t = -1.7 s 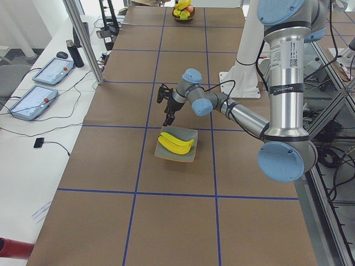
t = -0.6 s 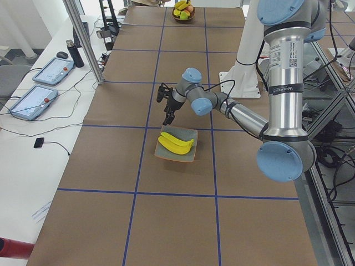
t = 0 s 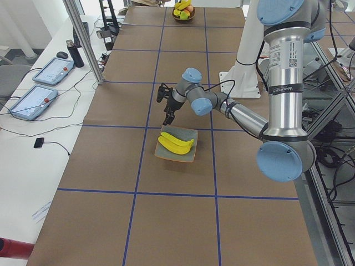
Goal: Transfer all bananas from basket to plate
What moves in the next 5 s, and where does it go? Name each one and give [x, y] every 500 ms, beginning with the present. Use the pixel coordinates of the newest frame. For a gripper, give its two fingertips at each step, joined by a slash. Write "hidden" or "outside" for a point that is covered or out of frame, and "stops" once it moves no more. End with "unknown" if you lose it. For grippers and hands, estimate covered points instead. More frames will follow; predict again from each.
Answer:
robot's right gripper: [180, 4]/outside [181, 5]/[176, 1] [182, 5]/[178, 1] [182, 4]/[178, 1] [182, 5]/[178, 2] [183, 6]/[179, 3] [181, 6]/[179, 4] [179, 5]/[177, 3] [179, 3]/[176, 1] outside outside

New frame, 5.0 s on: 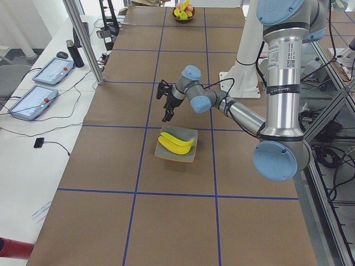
yellow banana: hidden hidden hidden [157, 11] [160, 17] [164, 24] [168, 29] [172, 30] [175, 29] [178, 29] [180, 29]
robot's left gripper: [164, 121]/[165, 109] [162, 113]/[163, 101] [159, 91]/[161, 79] [161, 69]/[164, 56] [168, 53]/[171, 38] [173, 43]/[176, 28] [179, 40]/[183, 26] [181, 39]/[187, 25] [183, 40]/[188, 25] stops
robot's right gripper: outside outside [159, 3]/[158, 1] [155, 10]/[155, 9] [154, 16]/[156, 16] [159, 24]/[161, 24] [166, 27]/[167, 28] [172, 30]/[172, 31] [178, 29]/[177, 30] [180, 28]/[179, 30] [181, 28]/[180, 29]

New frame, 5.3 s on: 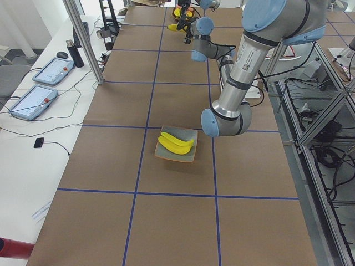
yellow banana: [180, 29] [181, 29] [181, 30] [181, 33] [181, 36] [181, 37] [181, 48] [180, 67] [179, 87] [178, 103] [178, 118]
robot's left gripper: [185, 38]/[191, 25] [187, 35]/[190, 28] [188, 35]/[190, 28] [188, 36]/[190, 29] [188, 41]/[190, 34] [188, 40]/[191, 34] [188, 48]/[190, 42] [186, 68]/[187, 62] [181, 90]/[181, 85] [181, 116]/[181, 112] [181, 133]/[181, 129]
robot's right gripper: [182, 28]/[181, 30] [182, 28]/[182, 30] [183, 25]/[181, 29] [178, 23]/[176, 26] [164, 23]/[165, 25] [162, 23]/[163, 24] [159, 21]/[161, 22] [156, 17]/[156, 15] [162, 13]/[161, 10] [166, 11]/[163, 7] [166, 11]/[163, 7]

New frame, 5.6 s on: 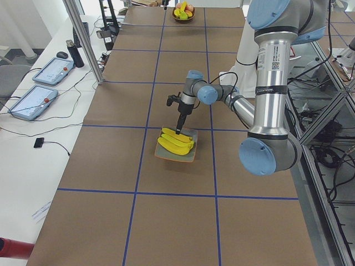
robot's left gripper: [177, 134]/[180, 127] [174, 113]/[178, 104] [173, 107]/[178, 98] [173, 107]/[177, 98] [173, 107]/[177, 98] [173, 107]/[177, 98] [173, 107]/[177, 98] [173, 107]/[177, 98] [173, 106]/[177, 97] [175, 101]/[179, 92] [176, 90]/[179, 80]
robot's right gripper: [165, 10]/[163, 6] [170, 9]/[168, 5] [179, 6]/[174, 2] [184, 6]/[177, 2] [187, 7]/[180, 3] [187, 8]/[181, 5] [185, 9]/[182, 7] [184, 9]/[181, 7] [182, 6]/[179, 4] outside outside

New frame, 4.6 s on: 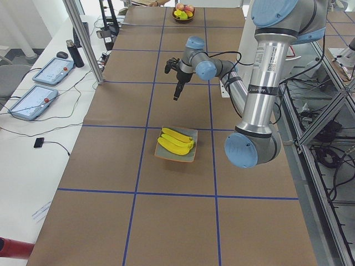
yellow banana: hidden hidden [162, 2] [161, 4] [160, 6] [161, 9] [165, 11] [169, 13] [172, 14] [175, 15] [177, 16]
robot's left gripper: [175, 100]/[179, 90] [176, 88]/[179, 78] [176, 71]/[179, 59] [176, 53]/[180, 39] [176, 44]/[180, 29] [176, 40]/[180, 25] [176, 33]/[180, 18] [179, 29]/[183, 14] [180, 27]/[185, 11] stops
robot's right gripper: outside outside outside [156, 0]/outside [155, 3]/[157, 4] [159, 5]/[161, 6] [164, 8]/[165, 9] [169, 12]/[170, 13] [172, 13]/[172, 14] [176, 13]/[176, 15] [177, 15]/[177, 16]

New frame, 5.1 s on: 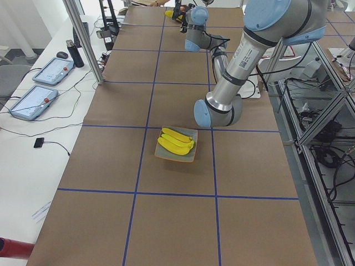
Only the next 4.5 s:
yellow banana: [177, 16] [178, 17] [179, 19] [180, 22] [180, 28] [180, 39] [178, 59] [174, 84] [170, 104] [167, 112]
robot's left gripper: [182, 27]/[187, 12] [183, 26]/[188, 13] [185, 23]/[187, 16] [185, 24]/[187, 17] [184, 29]/[186, 23] [183, 44]/[185, 37] [181, 61]/[182, 55] [176, 89]/[178, 84] [173, 111]/[176, 107] [168, 119]/[173, 117]
robot's right gripper: [178, 15]/[178, 16] [179, 14]/[179, 15] [179, 14]/[179, 15] [179, 11]/[178, 14] [171, 6]/[171, 10] [158, 7]/[160, 9] [152, 8]/[153, 7] [157, 6]/[156, 3] [162, 4]/[159, 0] [162, 3]/outside

